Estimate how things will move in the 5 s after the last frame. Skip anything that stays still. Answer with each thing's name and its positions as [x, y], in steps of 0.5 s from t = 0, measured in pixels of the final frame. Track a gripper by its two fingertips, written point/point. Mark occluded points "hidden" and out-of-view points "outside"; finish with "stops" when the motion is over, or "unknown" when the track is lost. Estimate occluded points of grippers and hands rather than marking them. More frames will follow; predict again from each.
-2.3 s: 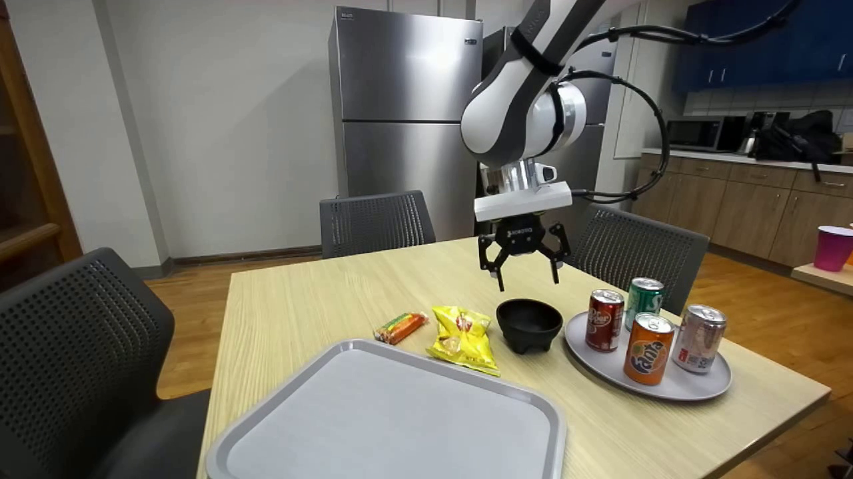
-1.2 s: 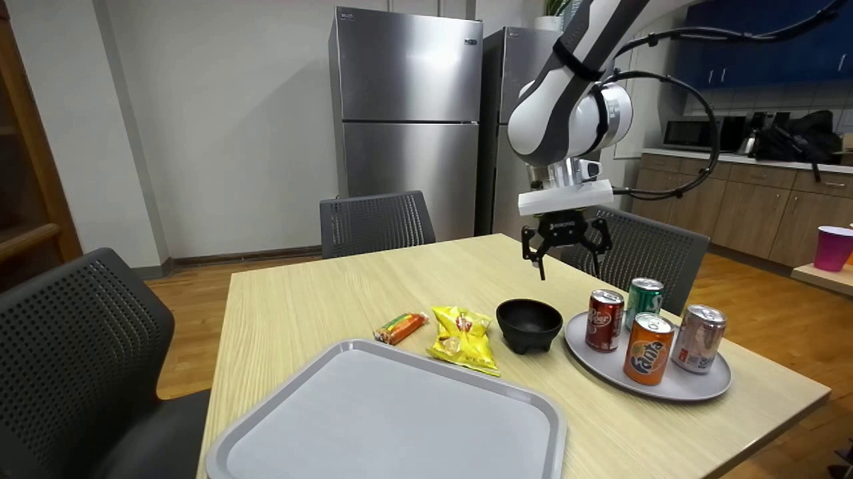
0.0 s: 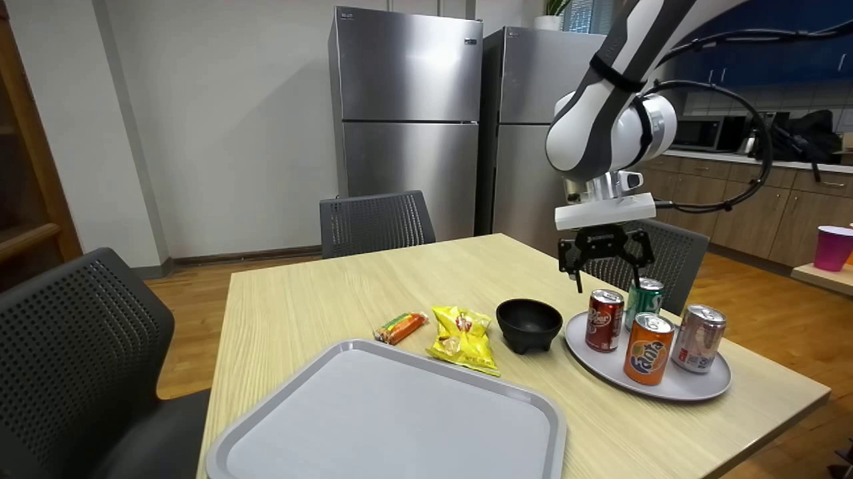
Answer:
gripper: [636, 287]/[584, 293] [648, 295]/[595, 301] [644, 298]/[591, 304] [639, 305]/[588, 310] [626, 309]/[590, 312] [621, 306]/[586, 307] [612, 279]/[578, 280] [611, 276]/[577, 276] [622, 278]/[571, 280] [636, 289]/[585, 292] [639, 302]/[587, 304]

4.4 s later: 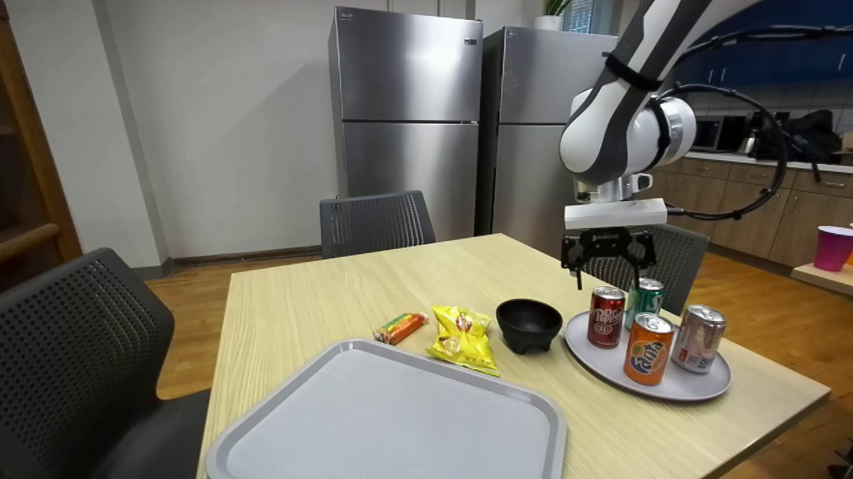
dark red Dr Pepper can: [606, 317] [606, 317] [606, 317] [606, 317] [606, 317] [606, 317] [602, 316] [597, 312] [584, 294] [570, 277] [539, 270]
gripper: [635, 287]/[583, 289] [639, 300]/[587, 302] [634, 307]/[584, 309] [629, 306]/[579, 307] [629, 306]/[580, 307] [628, 306]/[582, 307] [620, 310]/[587, 310] [617, 305]/[584, 305] [611, 283]/[578, 283] [597, 267]/[565, 267] [556, 262]/[525, 262]

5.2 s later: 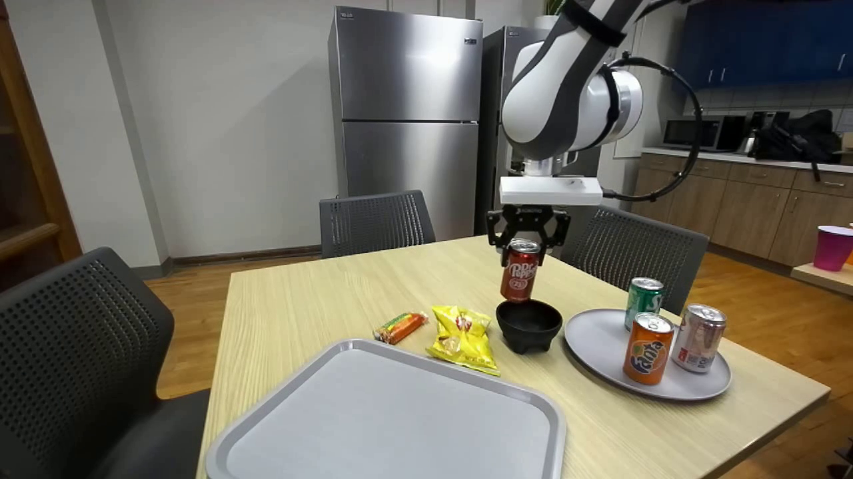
dark red Dr Pepper can: [520, 270] [470, 284] [429, 310] [389, 337] [369, 354] [367, 360] stops
gripper: [537, 265]/[506, 266] [488, 276]/[455, 278] [440, 295]/[404, 300] [400, 322]/[363, 330] [384, 346]/[346, 356] [383, 344]/[341, 357] [381, 319]/[327, 333] [401, 282]/[349, 291] [454, 269]/[405, 276] [516, 270]/[466, 277] [578, 267]/[529, 275]

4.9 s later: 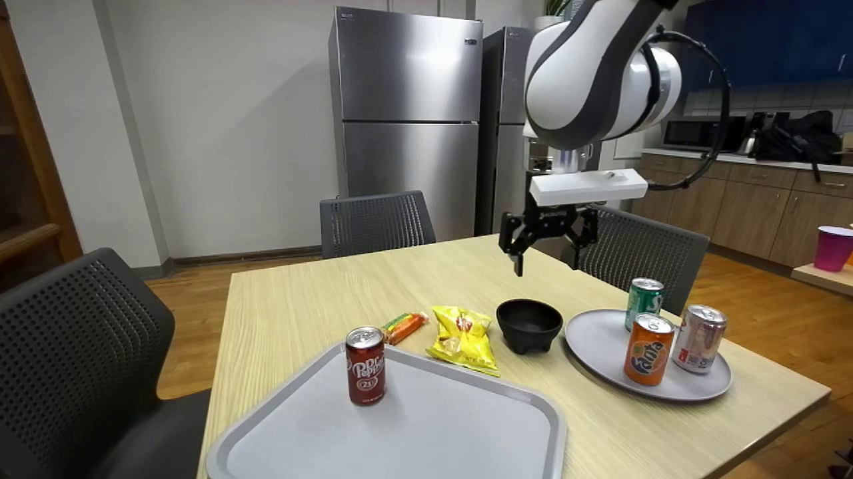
gripper: [570, 267]/[521, 275] [618, 267]/[572, 276] [657, 275]/[612, 284] [662, 276]/[617, 285] [662, 275]/[619, 286] [672, 294]/[629, 307] [674, 307]/[632, 322] [669, 318]/[628, 334] [668, 327]/[628, 343] [658, 334]/[629, 345] [656, 334]/[629, 344]

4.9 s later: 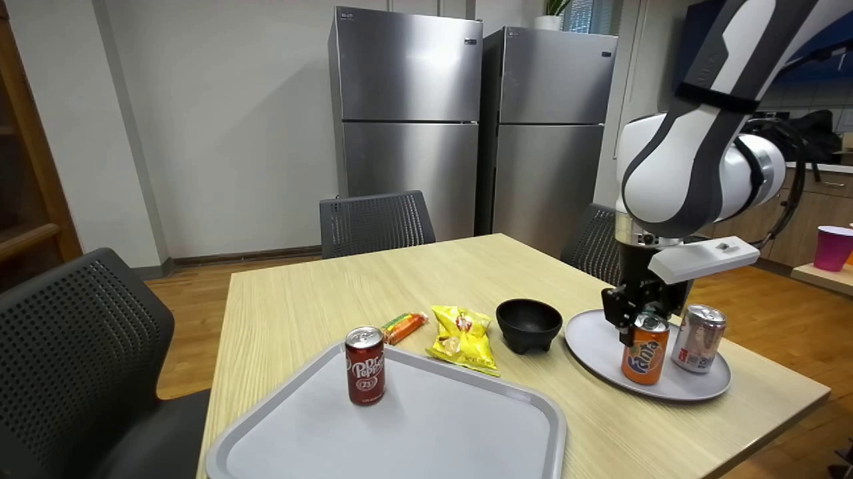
orange Fanta can: [645, 349] [639, 334] [616, 305] [580, 298] [540, 299] [511, 316] [496, 350] [484, 383] [478, 392] stops
gripper: [656, 334]/[629, 344] [651, 322]/[623, 331] [631, 293]/[603, 300] [595, 273]/[567, 279] [552, 278]/[525, 287] [520, 298]/[493, 312] [505, 330]/[479, 348] [493, 363]/[466, 383] [485, 372]/[457, 393] [489, 334]/[449, 361] [495, 295]/[455, 315]

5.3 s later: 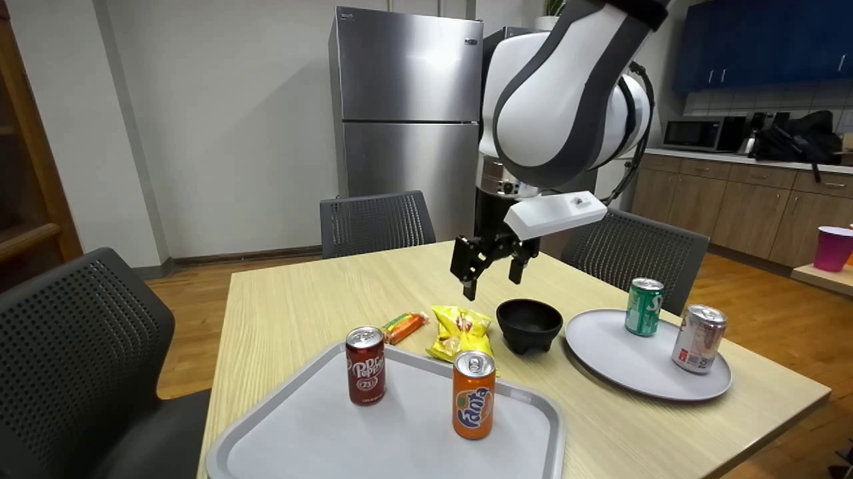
gripper: [510, 281]/[471, 298] [553, 267]/[513, 280] [606, 259]/[569, 269] [639, 258]/[605, 267] [650, 263]/[616, 271] [650, 264]/[616, 272] [654, 278]/[620, 286] [660, 282]/[626, 291] [656, 278]/[623, 286] [660, 281]/[627, 289] [662, 295]/[629, 304]

